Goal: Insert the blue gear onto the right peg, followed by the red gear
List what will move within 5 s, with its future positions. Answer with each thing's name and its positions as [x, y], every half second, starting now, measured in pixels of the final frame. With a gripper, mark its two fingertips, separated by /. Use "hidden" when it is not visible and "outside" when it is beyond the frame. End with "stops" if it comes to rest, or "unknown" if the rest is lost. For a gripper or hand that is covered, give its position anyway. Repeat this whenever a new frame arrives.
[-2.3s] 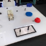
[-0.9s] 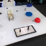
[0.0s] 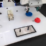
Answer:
blue gear: [29, 14] [29, 14] [30, 14] [32, 12] [34, 11] [34, 13] [34, 16] [33, 21] [30, 25] [29, 27] [28, 29]
gripper: [23, 14]/[34, 12] [21, 18]/[31, 15] [23, 17]/[29, 16] [24, 15]/[31, 13] [25, 14]/[33, 12] [24, 17]/[33, 15] [24, 21]/[34, 19] [21, 28]/[32, 25] [19, 32]/[30, 30] [18, 35]/[28, 32] [18, 37]/[28, 34]

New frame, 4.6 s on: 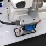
blue gear: [29, 27] [28, 29] stops
red gear: [38, 20] hidden [38, 20] [38, 20] [38, 20] [38, 20] [38, 20] [38, 20] [38, 20] [40, 18] [40, 18]
gripper: [18, 35]/[28, 33] [18, 38]/[28, 35] [18, 37]/[31, 33] [21, 29]/[37, 25] [29, 24]/[43, 20] [31, 22]/[43, 18] [30, 24]/[41, 21] [29, 25]/[40, 22] [31, 24]/[37, 22] [33, 21]/[39, 19] [33, 20]/[39, 19]

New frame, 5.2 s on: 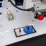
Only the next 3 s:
red gear: [40, 17] [36, 19] [31, 23] [29, 25] [28, 27] [29, 27] [28, 28]
gripper: [32, 21]/[39, 19] [27, 24]/[34, 22] [21, 28]/[28, 27] [19, 32]/[26, 30] [19, 33]/[26, 31] [19, 33]/[26, 31] [18, 34]/[26, 32]

